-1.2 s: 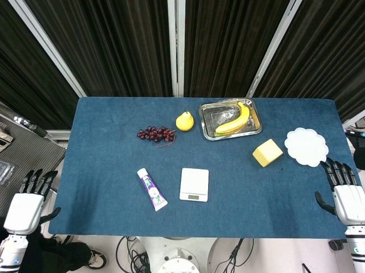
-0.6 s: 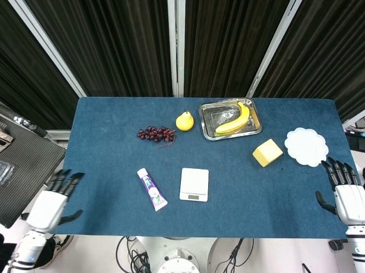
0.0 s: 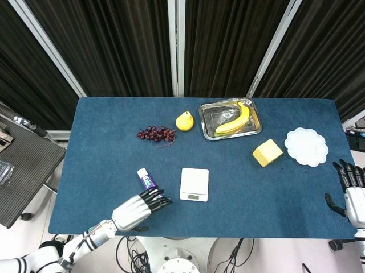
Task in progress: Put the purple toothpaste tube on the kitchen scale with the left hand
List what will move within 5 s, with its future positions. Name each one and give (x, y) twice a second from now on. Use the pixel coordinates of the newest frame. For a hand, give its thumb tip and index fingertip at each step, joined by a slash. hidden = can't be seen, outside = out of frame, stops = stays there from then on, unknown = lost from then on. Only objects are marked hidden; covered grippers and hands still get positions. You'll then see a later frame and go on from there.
left robot hand: (148, 229)/(172, 202) (164, 223)/(187, 198) (170, 216)/(190, 196) (169, 212)/(189, 195) (169, 212)/(188, 195) (171, 212)/(190, 196) (172, 212)/(190, 196) (172, 212)/(190, 196) (173, 212)/(191, 197) (174, 212)/(191, 198) (167, 207)/(184, 191)

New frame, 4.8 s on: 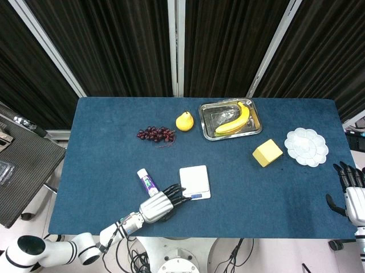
purple toothpaste tube: (152, 189) (152, 189) (152, 189) (152, 190) (152, 190) (155, 191) (166, 189) (186, 184) (190, 180) (191, 183) (191, 179)
left robot hand: (174, 213)/(192, 198) (156, 199)/(172, 180) (141, 195)/(157, 179) (146, 195)/(162, 181) (150, 196)/(163, 185) (153, 197)/(163, 186) (165, 194)/(174, 183) (185, 190)/(193, 177) (189, 187)/(198, 173) (191, 191)/(205, 164) (186, 190)/(201, 158)

